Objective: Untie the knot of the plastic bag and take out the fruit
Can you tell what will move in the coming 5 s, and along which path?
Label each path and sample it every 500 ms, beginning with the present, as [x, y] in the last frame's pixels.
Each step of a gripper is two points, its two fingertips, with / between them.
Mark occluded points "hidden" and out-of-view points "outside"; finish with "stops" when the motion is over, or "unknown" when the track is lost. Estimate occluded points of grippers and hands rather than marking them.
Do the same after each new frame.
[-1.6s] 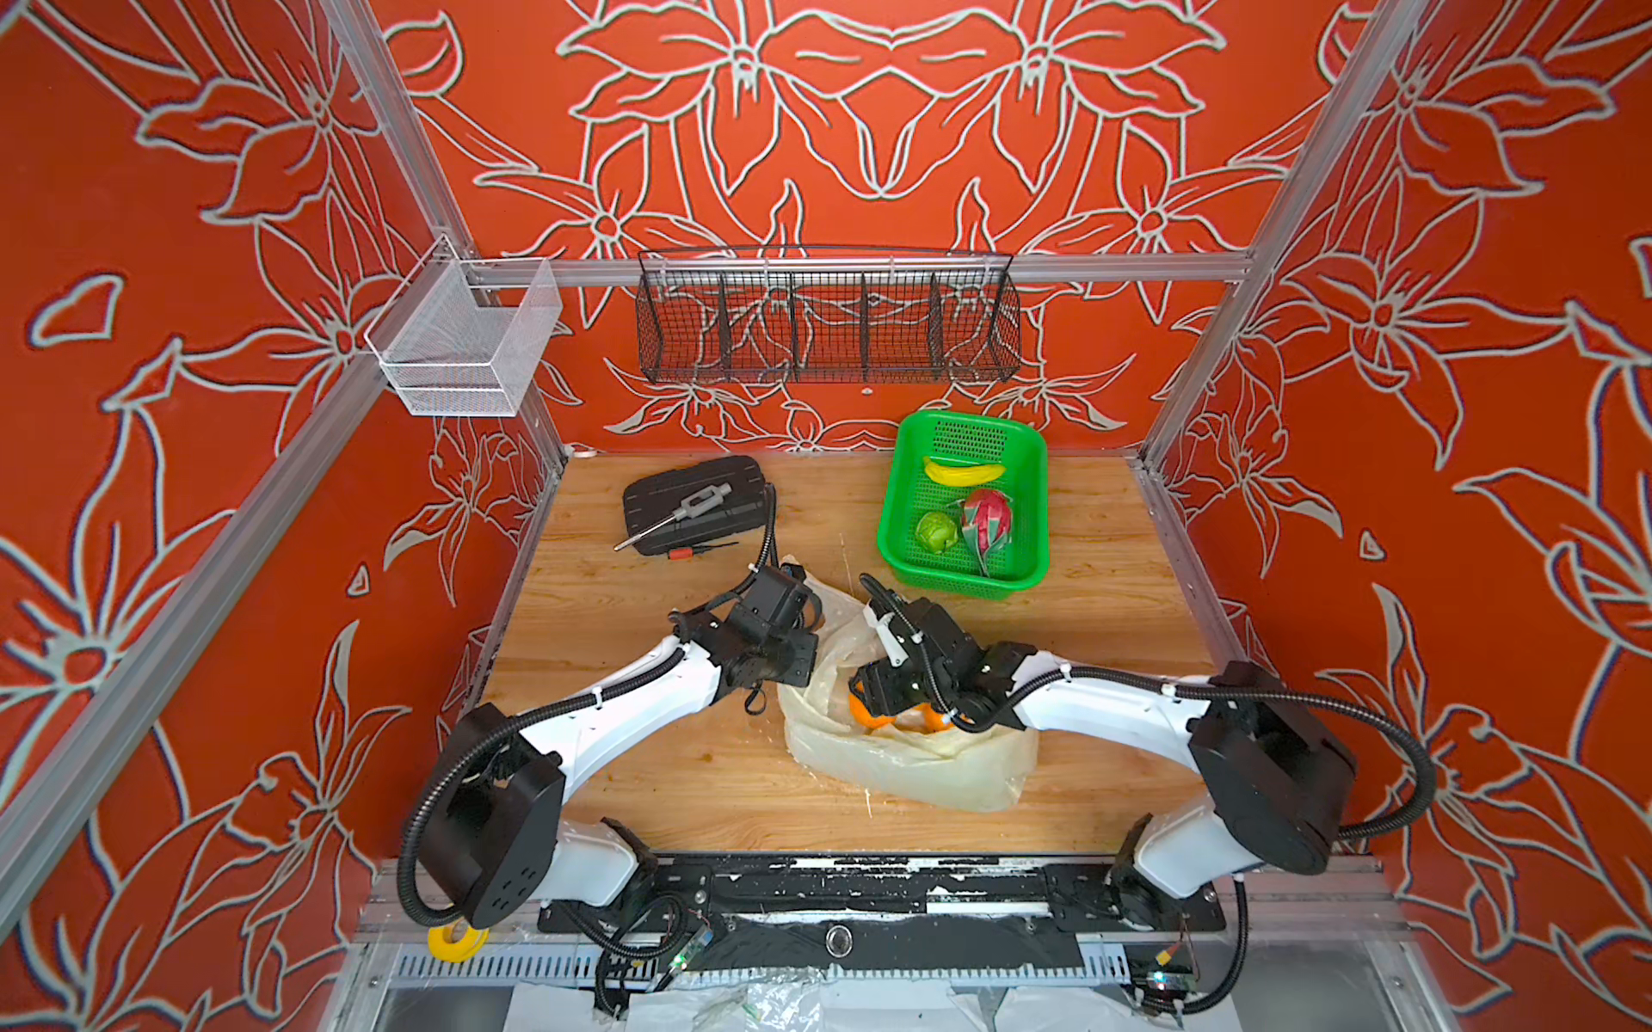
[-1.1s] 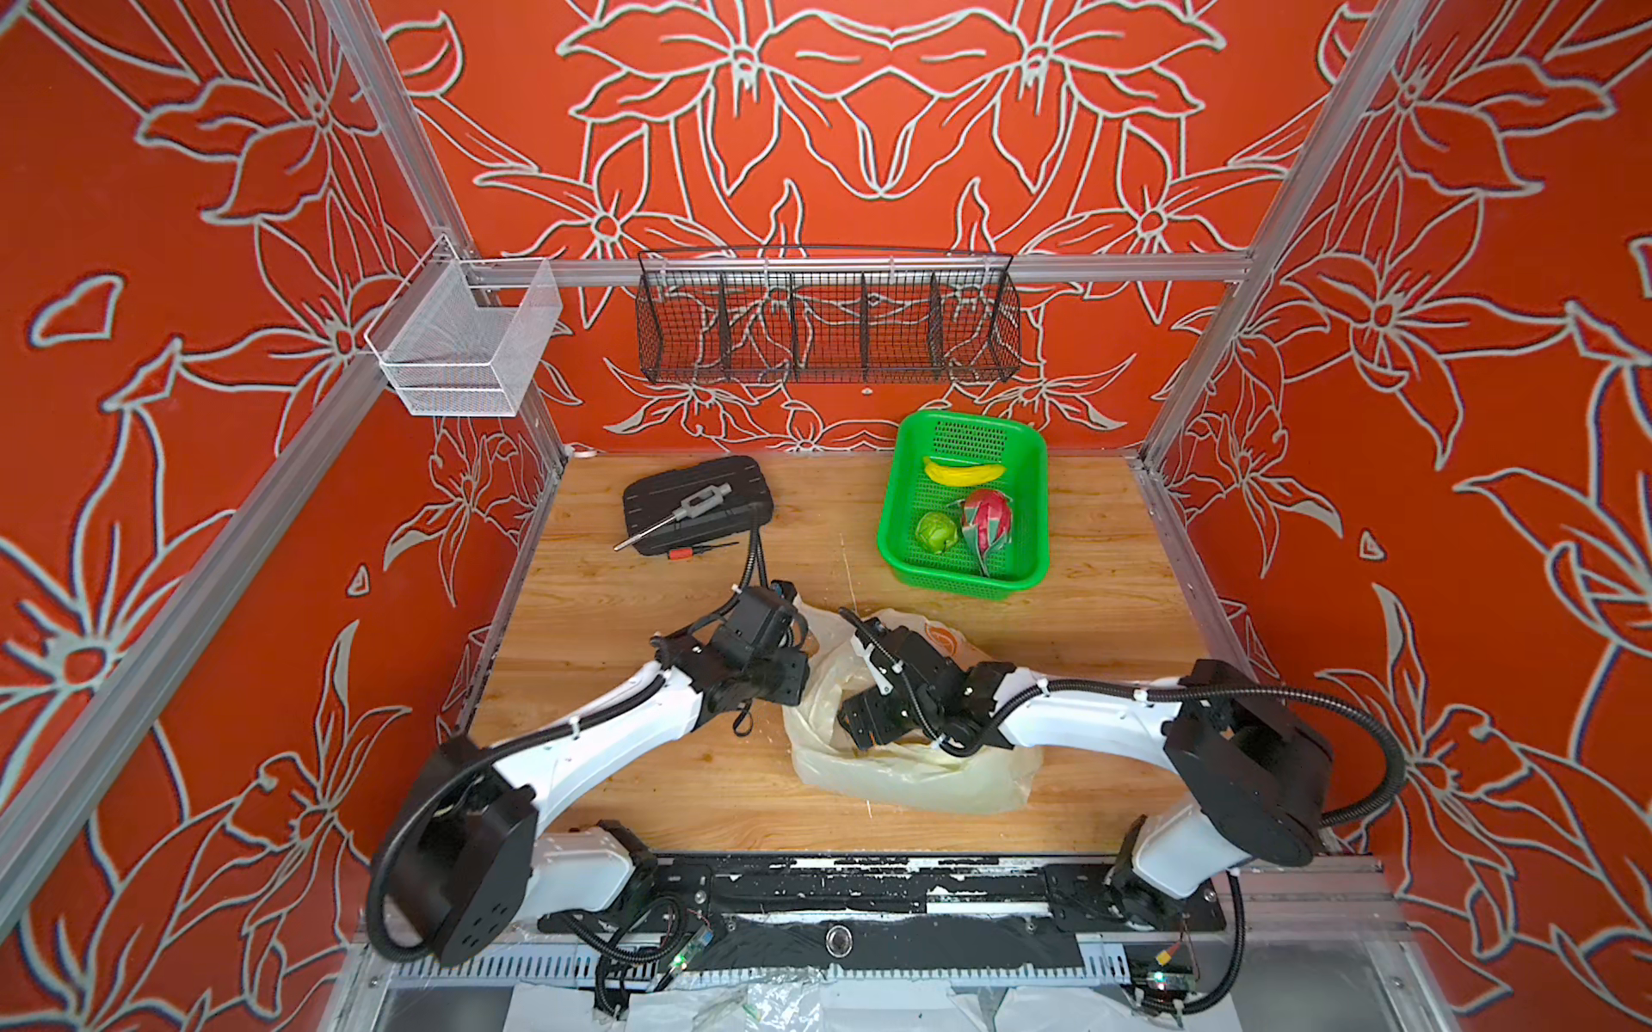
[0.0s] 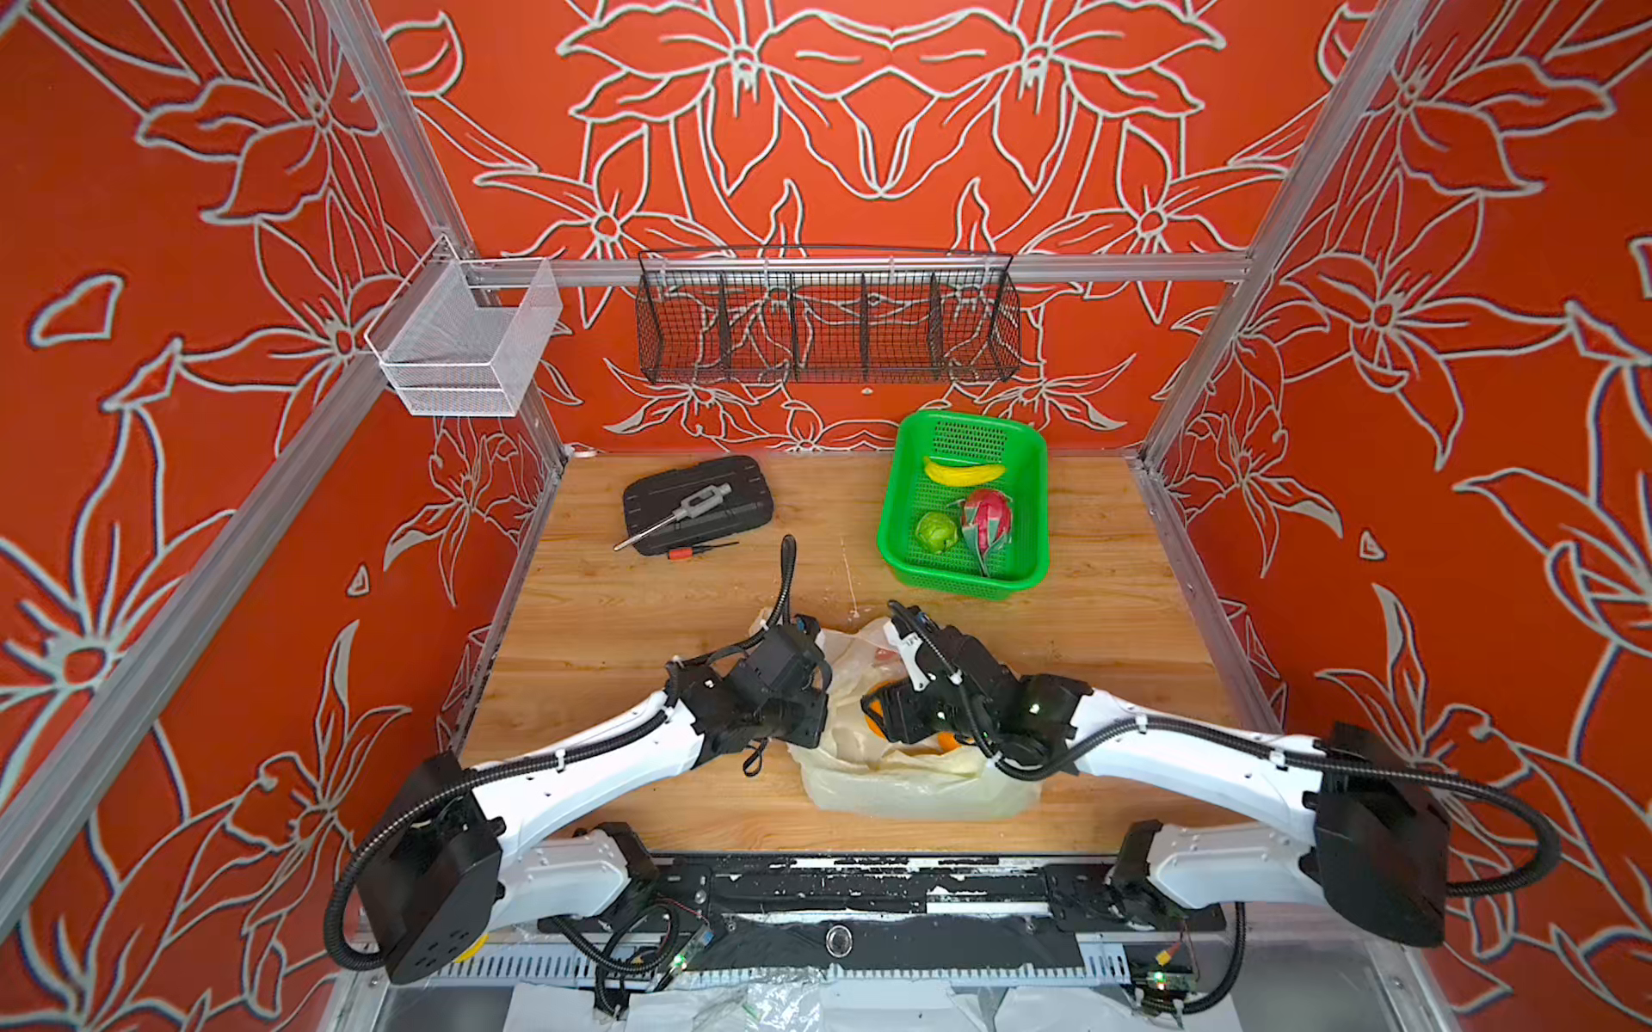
orange: [883, 715] [898, 666] [914, 599] [930, 524] [932, 497] stops
left gripper: [823, 715]/[818, 728] [821, 709]/[816, 722] [818, 707]/[813, 720] [830, 684]/[815, 723] [837, 675]/[816, 731] [834, 679]/[813, 735] [842, 685]/[819, 740] [864, 716]/[834, 766] [884, 772]/[848, 810] [898, 818]/[861, 846] [905, 800]/[862, 839]
right gripper: [867, 699]/[891, 738] [875, 650]/[909, 697] [896, 580]/[921, 624] [916, 508]/[935, 541] [916, 483]/[940, 508] [907, 484]/[932, 507] [911, 497]/[934, 527] [913, 588]/[934, 624] [926, 722]/[951, 759] [969, 747]/[988, 788] [943, 722]/[962, 763]

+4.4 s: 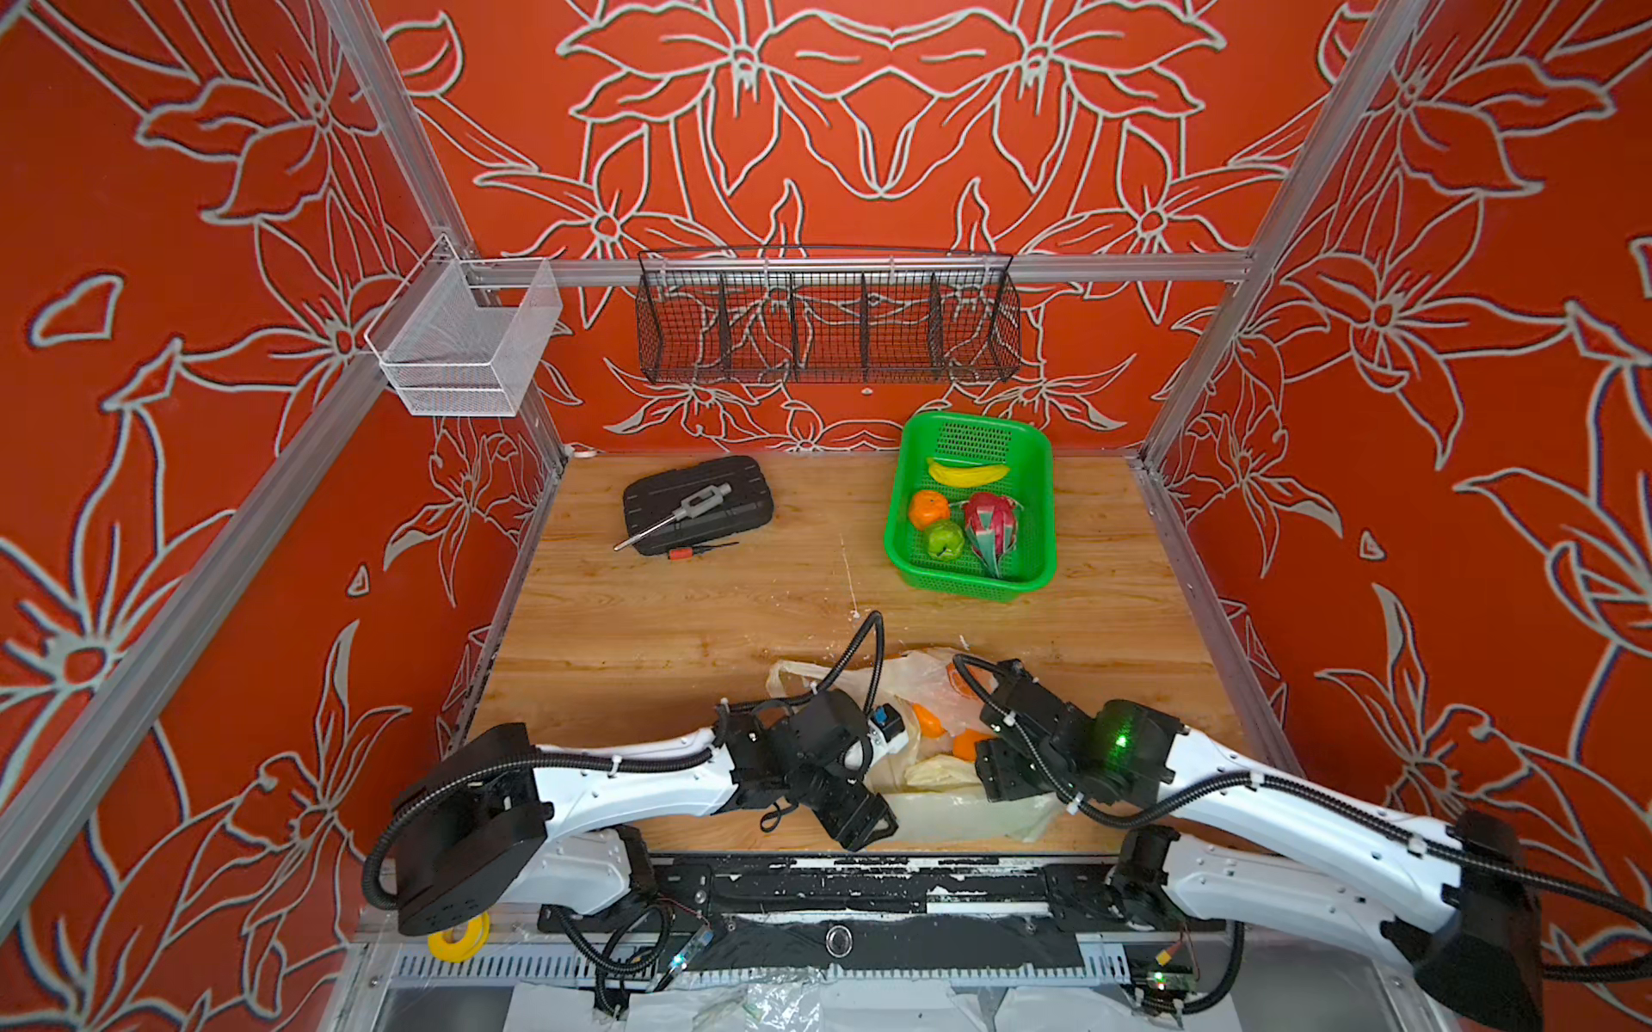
orange: [924, 720] [927, 712] [931, 714] [938, 714] [939, 708] [935, 709] [954, 665] [971, 548] [934, 528] [926, 546] [924, 554]
orange: [971, 746] hidden hidden hidden hidden hidden [927, 706] [901, 699] stops
left gripper: [896, 820]/[860, 846] [906, 808]/[865, 844] [899, 758]/[858, 801] [890, 717]/[861, 755] [884, 699]/[864, 731] [881, 681]/[863, 710] [854, 684]/[839, 712] [818, 683]/[807, 710] [811, 668]/[787, 715] [817, 673]/[789, 719] [827, 673]/[802, 714]
right gripper: [976, 753]/[994, 795] [942, 722]/[963, 764] [946, 732]/[961, 773] [944, 740]/[961, 782] [938, 734]/[958, 773] [919, 724]/[951, 767] [934, 672]/[966, 723] [955, 540]/[976, 578] [921, 515]/[947, 543] [908, 542]/[939, 559] [922, 522]/[941, 548]

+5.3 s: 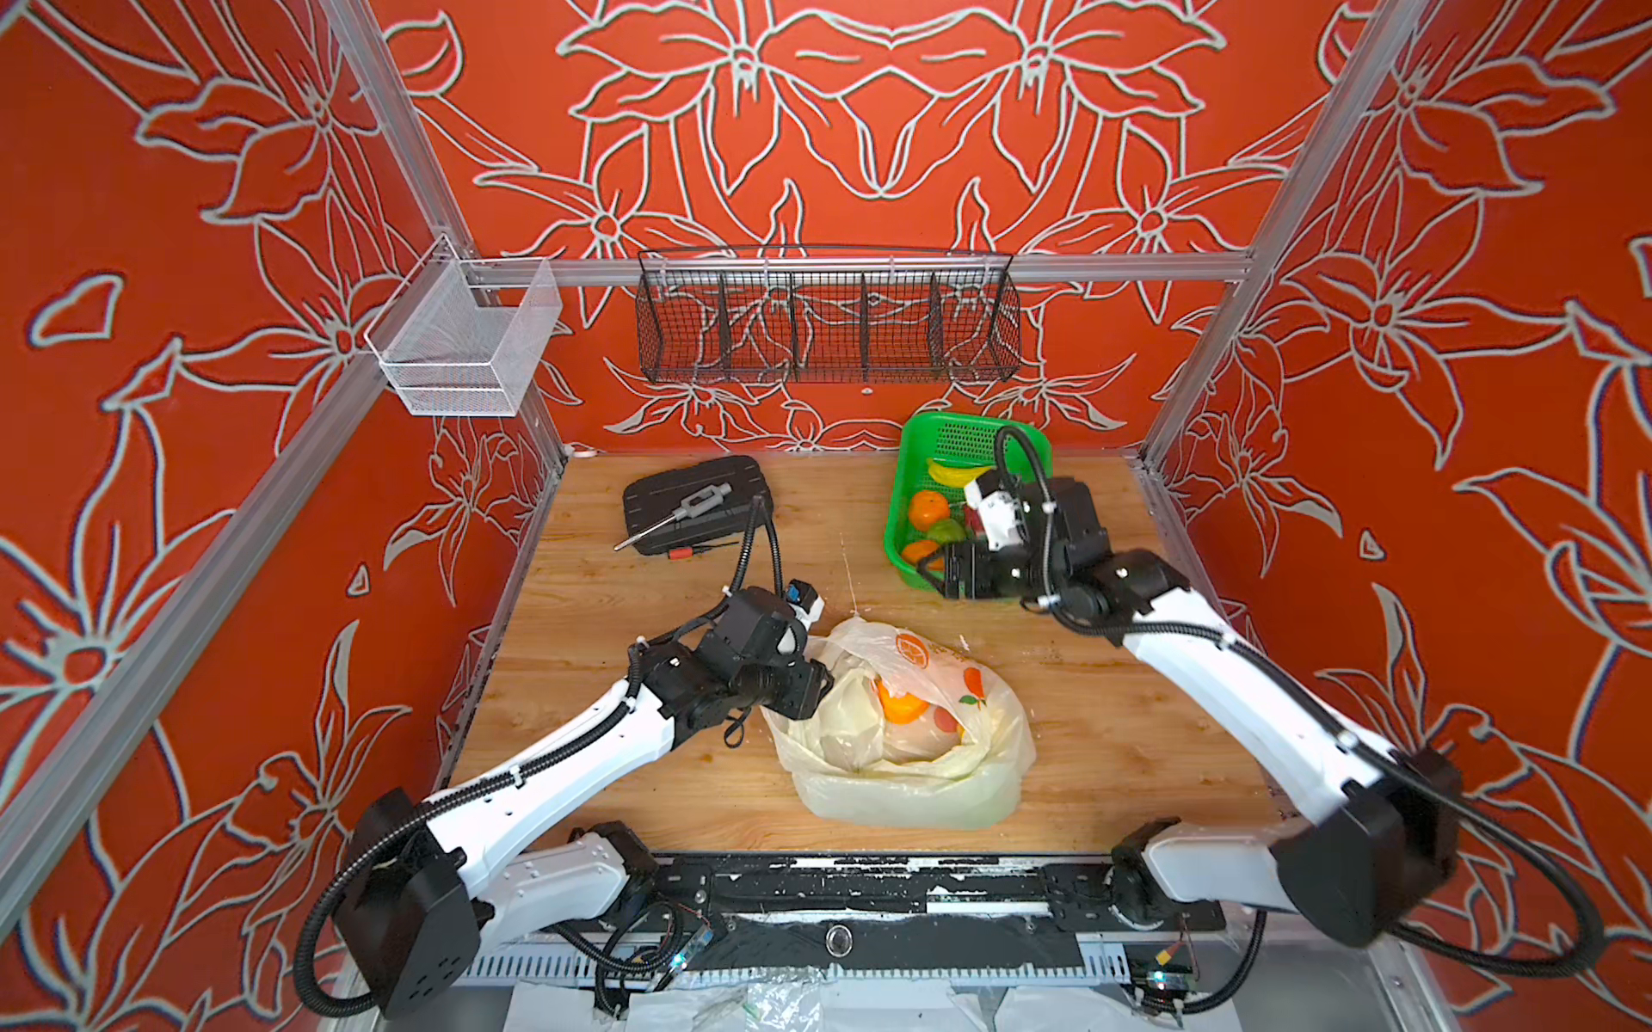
translucent plastic bag: [903, 728] [903, 728] [903, 728] [909, 735] [915, 743] [911, 742] [887, 727] [862, 721] stops
orange: [901, 699] [900, 695] [898, 691] [895, 695] [892, 699] [887, 694] [882, 681] [878, 706] [875, 723] [876, 714] [864, 685]
left gripper: [831, 676]/[808, 715] [831, 685]/[808, 722] [831, 694]/[808, 730] [838, 719]/[812, 755] [845, 744]/[816, 780] [837, 760]/[811, 792] [807, 759]/[793, 780] [786, 748]/[775, 765] [777, 747]/[766, 762] [773, 743]/[762, 758] [778, 722]/[765, 748]
right gripper: [919, 562]/[945, 593] [902, 641]/[928, 675] [885, 720]/[911, 756] [881, 719]/[908, 755] [877, 718]/[905, 754] [872, 711]/[901, 746] [866, 702]/[897, 734] [861, 708]/[889, 741] [860, 709]/[886, 746] [859, 703]/[888, 740] [845, 679]/[883, 715]

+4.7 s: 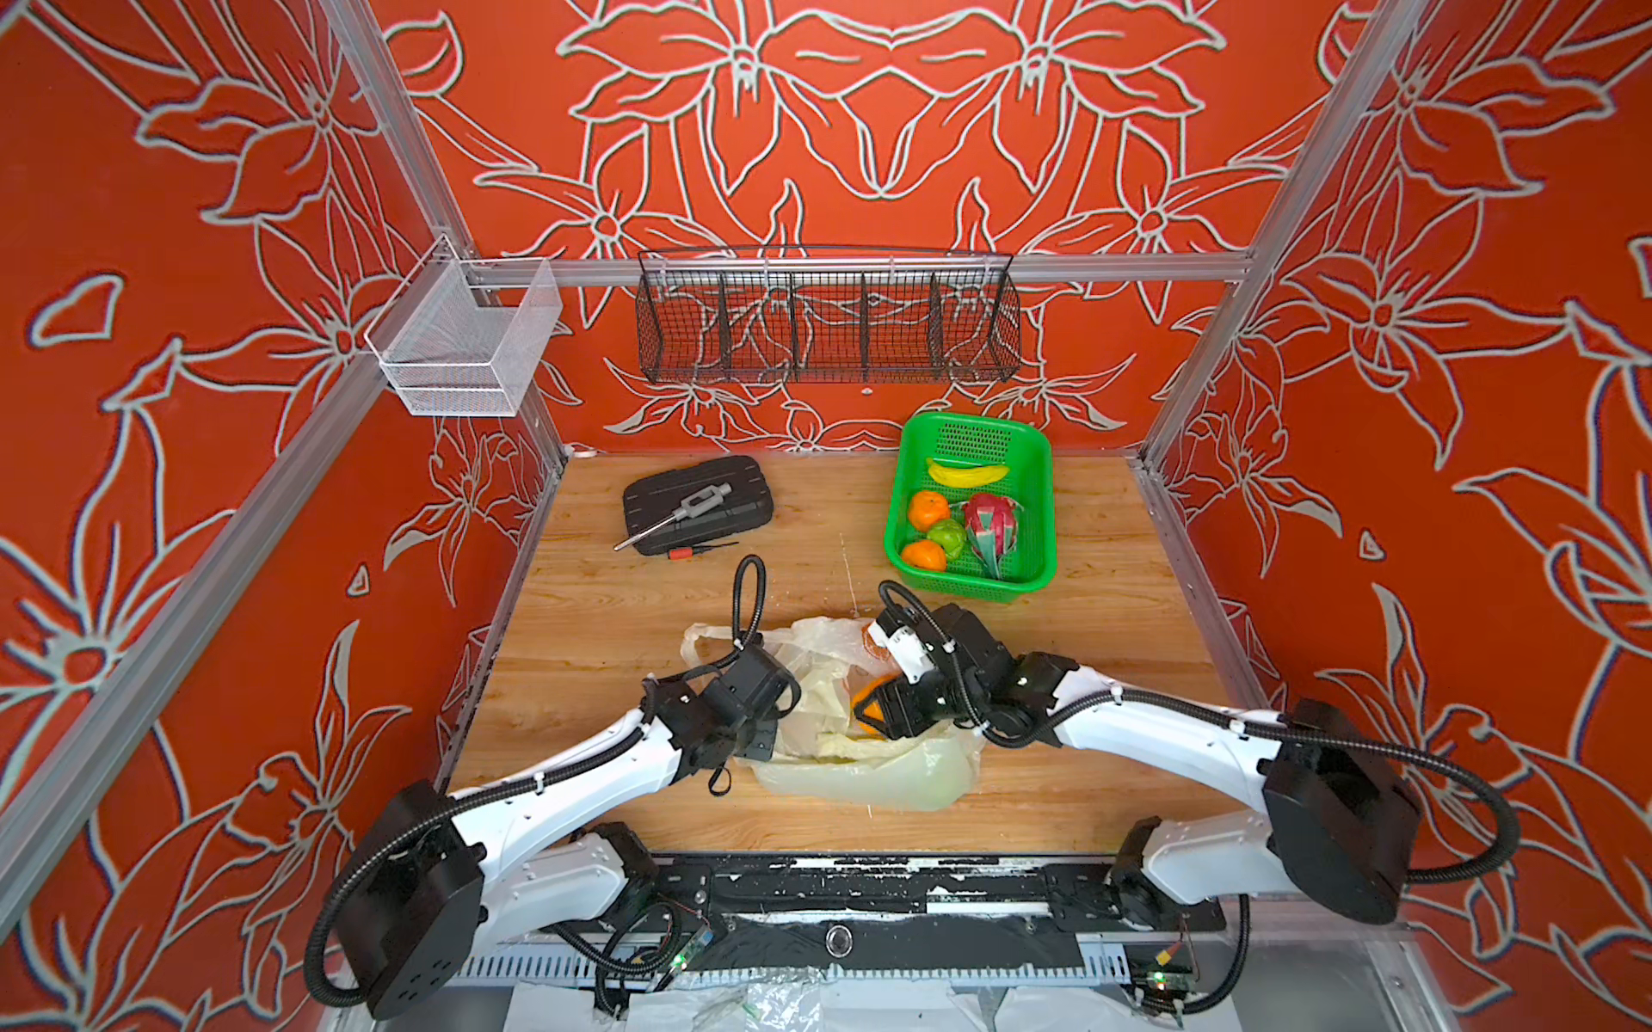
orange: [875, 707] [857, 671] [939, 539] [973, 559] [973, 568] stops
left gripper: [772, 740]/[761, 756] [782, 709]/[767, 743] [826, 671]/[798, 725] [840, 672]/[810, 727] [850, 688]/[815, 742] [878, 737]/[840, 778] [891, 735]/[851, 771] [883, 662]/[848, 701] [891, 644]/[862, 677] [894, 631]/[870, 659] [876, 634]/[859, 662]
right gripper: [857, 699]/[888, 735] [836, 666]/[880, 702] [921, 524]/[950, 565] [955, 547]/[985, 572] [953, 564]/[989, 586] [945, 595]/[979, 624] [935, 666]/[965, 702] [944, 741]/[968, 778] [964, 719]/[982, 759] [974, 697]/[990, 739] [926, 686]/[958, 731]

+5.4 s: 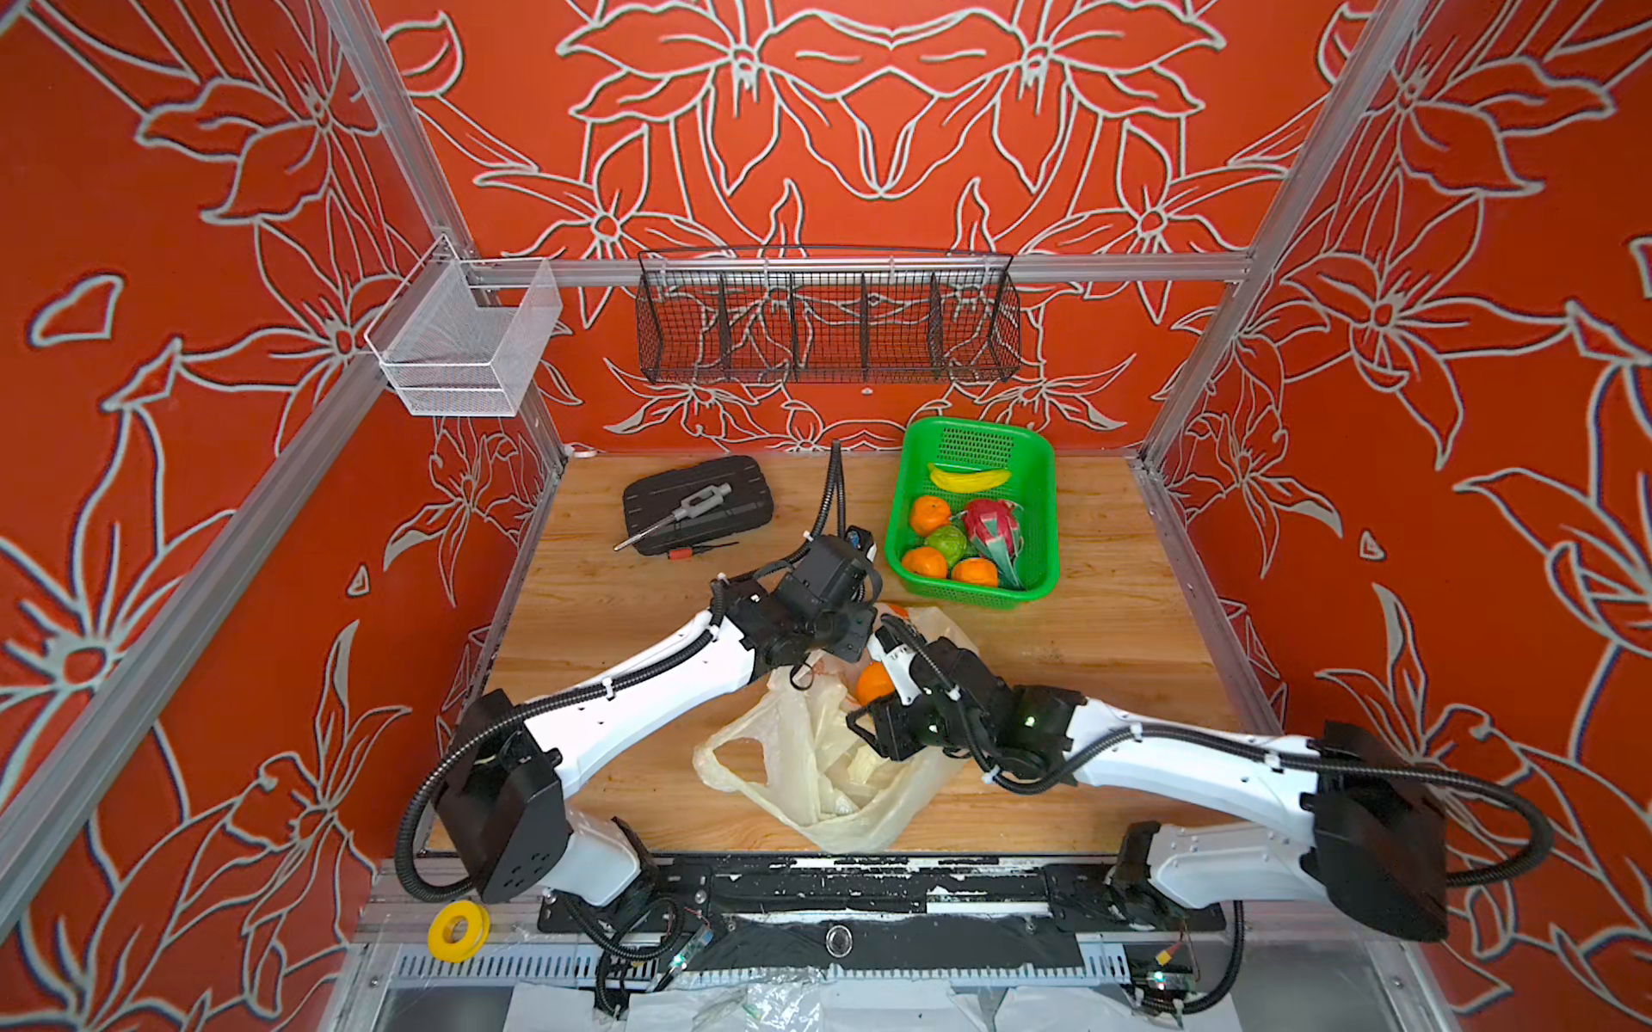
translucent plastic bag: [852, 730] [901, 731] [919, 735] [909, 732] [903, 729] [899, 724] [893, 719] stops
orange: [878, 684] [893, 680] [911, 676] [898, 676] [886, 675] [875, 672] [861, 671] [862, 679] [877, 666] [893, 637] [906, 613]
left gripper: [870, 630]/[857, 655] [870, 658]/[857, 687] [870, 671]/[857, 699] [870, 669]/[857, 696] [867, 668]/[854, 694] [849, 671]/[837, 694] [834, 669]/[825, 689] [830, 661]/[822, 682] [832, 654]/[819, 682] [837, 648]/[816, 687] [852, 659]/[813, 708]
right gripper: [849, 717]/[885, 756] [926, 693]/[945, 737] [916, 696]/[940, 742] [887, 682]/[904, 727] [867, 662]/[879, 706] [855, 653]/[865, 695] [843, 653]/[861, 694] [842, 664]/[875, 708] [854, 651]/[894, 697] [872, 617]/[912, 662] [887, 590]/[927, 633]

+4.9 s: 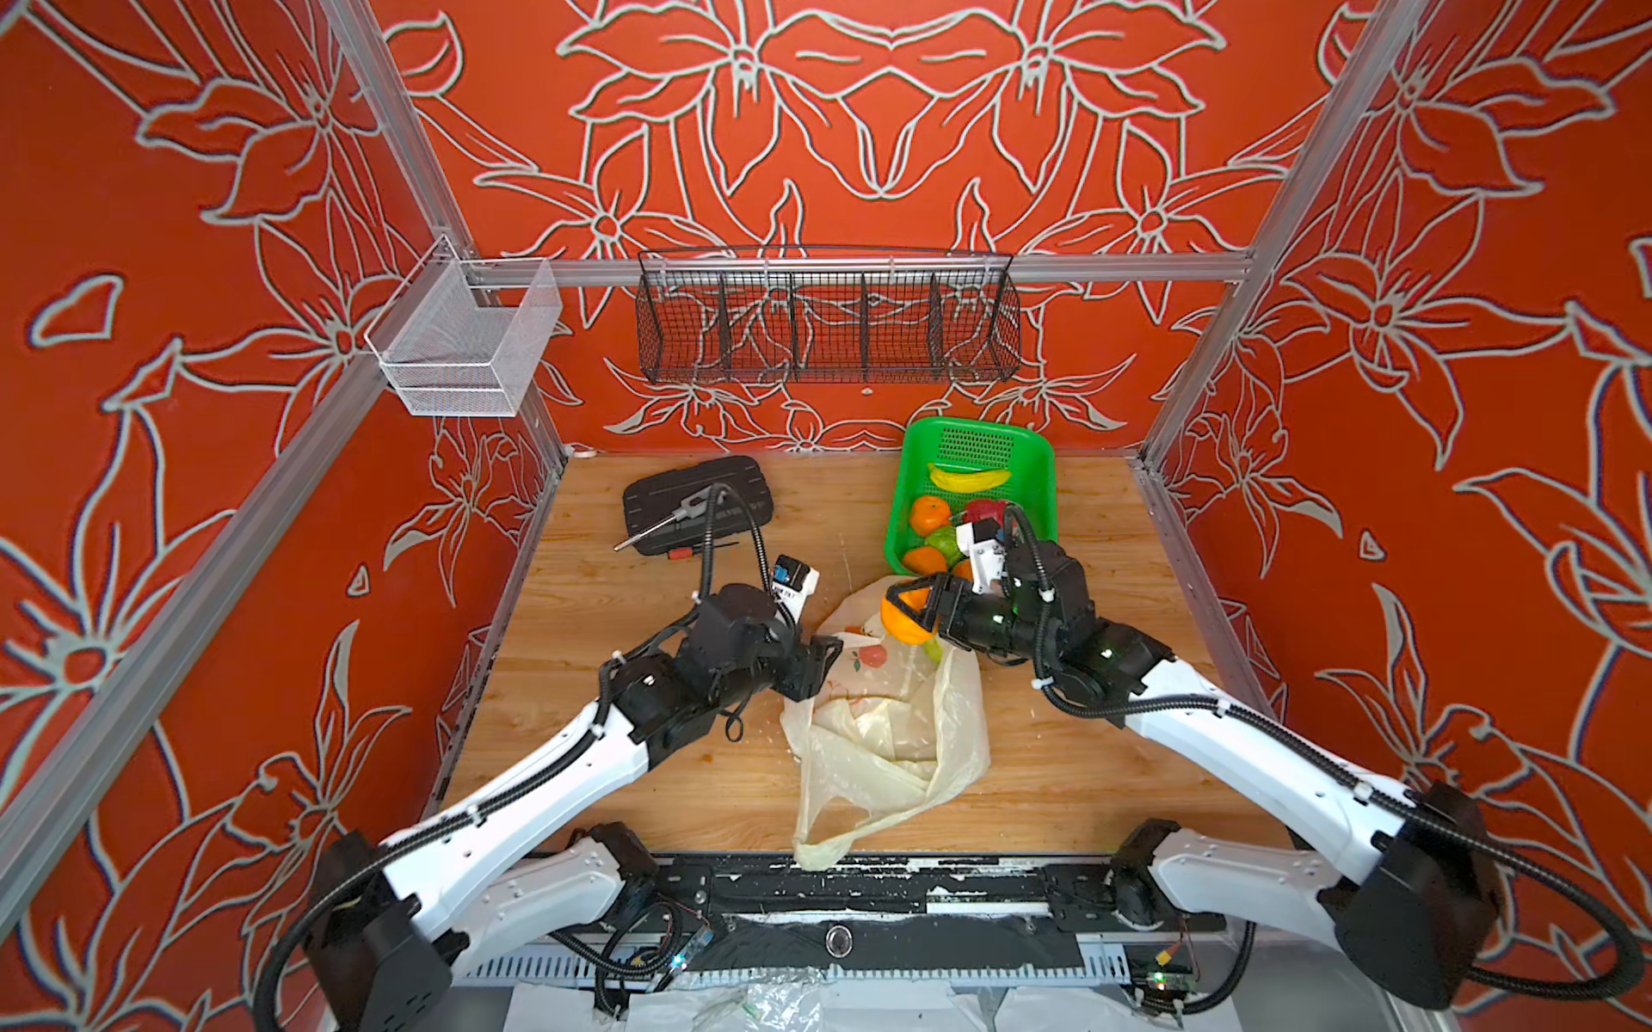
orange: [906, 614] [904, 611] [905, 607] [906, 590] [904, 586] [895, 591] [894, 584] [909, 566] [942, 537] [964, 509] [949, 499]
left gripper: [842, 642]/[813, 691] [870, 630]/[887, 675] [887, 595]/[922, 635] [893, 572]/[920, 615] [895, 566]/[921, 609] [891, 570]/[915, 611] [892, 566]/[912, 605] [890, 574]/[898, 616] [875, 616]/[851, 666] [858, 653]/[811, 709] [849, 658]/[813, 712]
right gripper: [885, 591]/[927, 635] [886, 586]/[929, 630] [892, 586]/[931, 625] [908, 602]/[946, 643] [922, 573]/[966, 621] [919, 555]/[940, 602] [911, 551]/[922, 597] [913, 544]/[928, 588] [933, 520]/[956, 555] [946, 497]/[975, 525] [930, 488]/[962, 514]

